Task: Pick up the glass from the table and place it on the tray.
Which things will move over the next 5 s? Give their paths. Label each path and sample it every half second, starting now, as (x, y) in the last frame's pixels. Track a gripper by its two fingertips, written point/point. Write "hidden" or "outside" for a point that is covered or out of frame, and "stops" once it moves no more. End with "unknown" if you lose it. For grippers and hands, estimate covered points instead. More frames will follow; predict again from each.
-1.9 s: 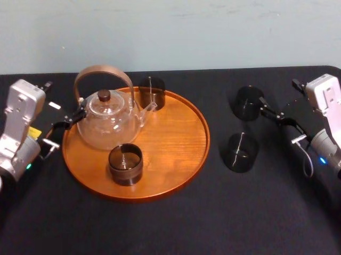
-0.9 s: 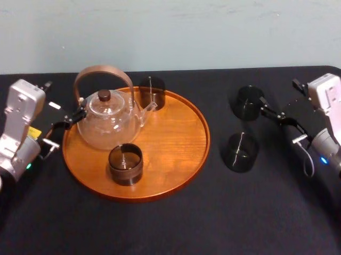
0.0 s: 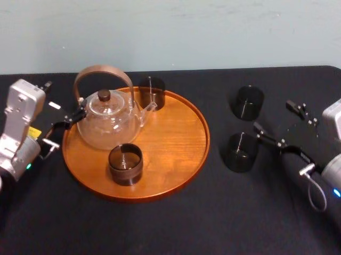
smoky glass cup: (241, 152) (241, 152) (241, 152) (241, 152) (242, 152) (242, 152) (241, 151) (240, 149) (239, 149) (239, 145) (225, 141)
robot's right gripper: (258, 125)/(288, 106) (246, 148)/(275, 128) (242, 158)/(269, 139) (240, 164)/(266, 146) (236, 170)/(261, 152) (235, 169)/(260, 151) (232, 159)/(257, 142) (224, 158)/(248, 142) (225, 157)/(248, 142) (226, 155)/(248, 141) (216, 143)/(238, 126)

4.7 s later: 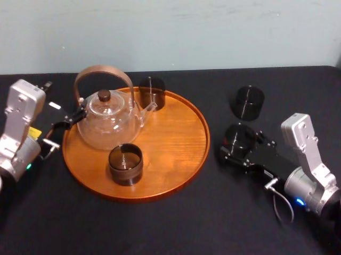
smoky glass cup: (239, 144) (216, 139) (193, 134) (179, 139) (170, 148) (169, 151) (168, 152) stops
robot's right gripper: (224, 150)/(246, 135) (204, 141)/(226, 123) (178, 142)/(199, 123) (160, 149)/(181, 129) (157, 158)/(176, 138) (155, 162)/(174, 142) (155, 162)/(175, 142) (155, 161)/(175, 142) (154, 163)/(174, 144) stops

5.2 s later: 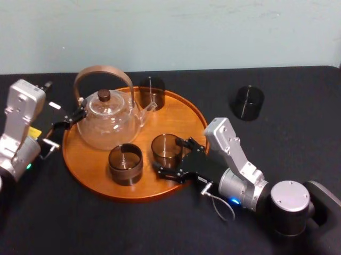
robot's right gripper: (155, 165)/(177, 143) (169, 167)/(190, 146) (221, 151)/(245, 133) (252, 126)/(278, 114) (257, 123)/(284, 113) (254, 116)/(280, 107) (248, 112)/(272, 103) (244, 109)/(268, 101) (238, 104)/(262, 97) (236, 103)/(259, 95) (236, 103)/(260, 95)

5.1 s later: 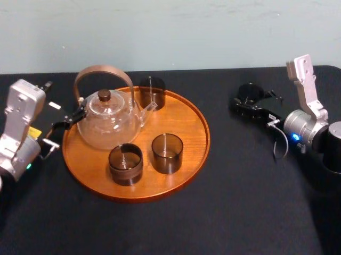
smoky glass cup: (249, 100) (250, 99) (250, 99) (249, 99) (248, 96) (246, 94) (230, 92) (205, 94) (193, 99) (184, 105) (175, 111)
robot's right gripper: (237, 102)/(260, 95) (238, 102)/(259, 95) (238, 102)/(259, 95) (238, 102)/(259, 95) (238, 102)/(259, 95) (234, 99)/(254, 91) (218, 95)/(238, 86) (192, 98)/(210, 87) (171, 104)/(189, 93) (165, 113)/(182, 102) (163, 116)/(180, 105)

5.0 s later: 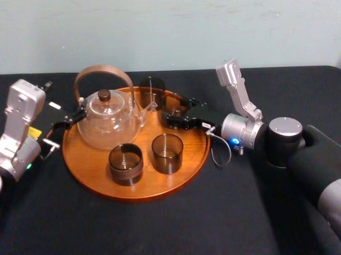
robot's right gripper: (163, 116)/(180, 105) (166, 116)/(183, 105) (169, 118)/(186, 107) (168, 120)/(185, 109) (167, 122)/(184, 111) (168, 123)/(186, 110) (172, 125)/(190, 112) (173, 119)/(191, 105) (175, 112)/(194, 97) (192, 115)/(212, 100) (214, 116)/(235, 103)

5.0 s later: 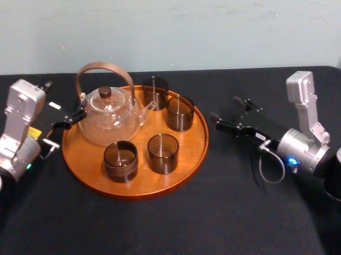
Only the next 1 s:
robot's right gripper: (214, 116)/(235, 103) (234, 105)/(257, 95) (234, 104)/(258, 94)

